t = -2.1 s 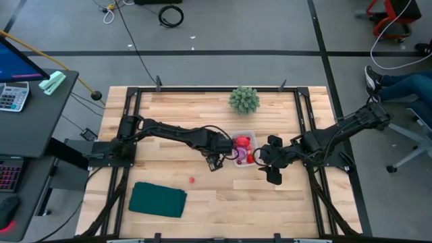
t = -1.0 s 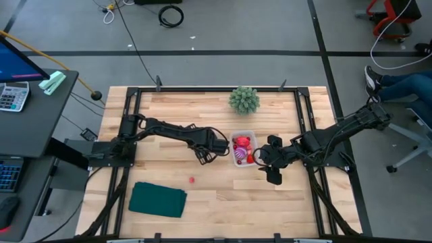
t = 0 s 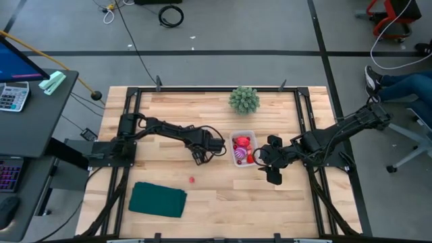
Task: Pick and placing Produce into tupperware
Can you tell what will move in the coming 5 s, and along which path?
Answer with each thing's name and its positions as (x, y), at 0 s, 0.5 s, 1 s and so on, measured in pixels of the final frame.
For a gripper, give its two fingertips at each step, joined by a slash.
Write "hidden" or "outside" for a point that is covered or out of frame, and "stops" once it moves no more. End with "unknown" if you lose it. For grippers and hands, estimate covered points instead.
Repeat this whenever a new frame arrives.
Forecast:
robot's left gripper: (193, 141)/(197, 150) (195, 143)/(199, 150) (197, 147)/(199, 151) (229, 155)/(231, 158) (241, 152)/(243, 156) (240, 146)/(243, 153) (219, 166)/(222, 174) (193, 176)/(195, 185) (189, 176)/(194, 184) (194, 179)/(196, 183) (234, 164)/(235, 167)

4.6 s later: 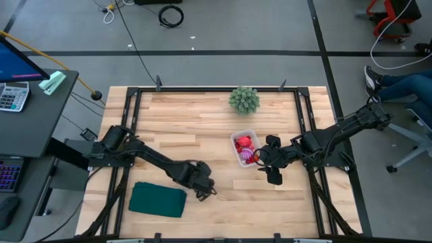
robot's left gripper: (199, 179)/(201, 183) (239, 158)/(240, 162) (242, 151)/(244, 156) (227, 144)/(229, 151) (179, 123)/(182, 130) (171, 131)/(173, 138) (176, 140)/(177, 146) (175, 141)/(176, 147) (170, 136)/(171, 142) stops
robot's right gripper: (258, 170)/(258, 159) (258, 170)/(258, 159) (258, 170)/(258, 159) (258, 170)/(258, 159) (267, 156)/(266, 144) (280, 159)/(276, 147) (272, 163)/(268, 152) (271, 160)/(268, 149) stops

